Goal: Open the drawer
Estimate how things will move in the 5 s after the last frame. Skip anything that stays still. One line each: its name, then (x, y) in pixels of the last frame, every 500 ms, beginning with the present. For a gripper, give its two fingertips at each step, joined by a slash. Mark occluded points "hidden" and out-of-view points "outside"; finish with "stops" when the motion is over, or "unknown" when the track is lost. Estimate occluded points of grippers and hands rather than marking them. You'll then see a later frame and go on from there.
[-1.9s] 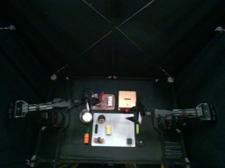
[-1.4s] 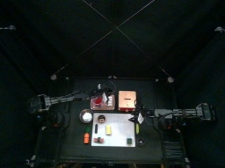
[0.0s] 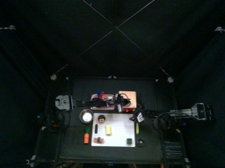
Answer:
wooden drawer with red front: (127, 103) (127, 103) (127, 103) (127, 103) (127, 103) (127, 103) (127, 104) (127, 107) (126, 110) (126, 112) (124, 116)
robot's right gripper: (130, 118)/(134, 115) (129, 114)/(134, 113) (128, 110)/(132, 111) (125, 109)/(129, 111) (124, 109)/(129, 111) (125, 110)/(128, 111) (125, 112)/(128, 113) (124, 116)/(127, 117) (124, 121)/(127, 121) (124, 124)/(127, 124) (123, 127)/(126, 127)

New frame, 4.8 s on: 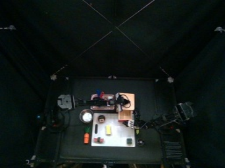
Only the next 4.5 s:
wooden drawer with red front: (125, 114) (123, 119) stops
robot's left gripper: (129, 100)/(130, 104) (129, 100)/(129, 103) (129, 100)/(129, 103) (129, 100)/(129, 103) (128, 100)/(129, 103) (128, 98)/(129, 102) (124, 100)/(125, 104) (114, 107)/(114, 111) (106, 110)/(106, 114) (99, 112)/(99, 116)
robot's right gripper: (123, 125)/(126, 126) (123, 130)/(126, 130) (124, 128)/(127, 128) (123, 128)/(126, 128) (122, 127)/(126, 128) (122, 129)/(126, 129) (128, 132)/(132, 131) (129, 132)/(131, 128) (130, 122)/(131, 115) (130, 118)/(131, 111)

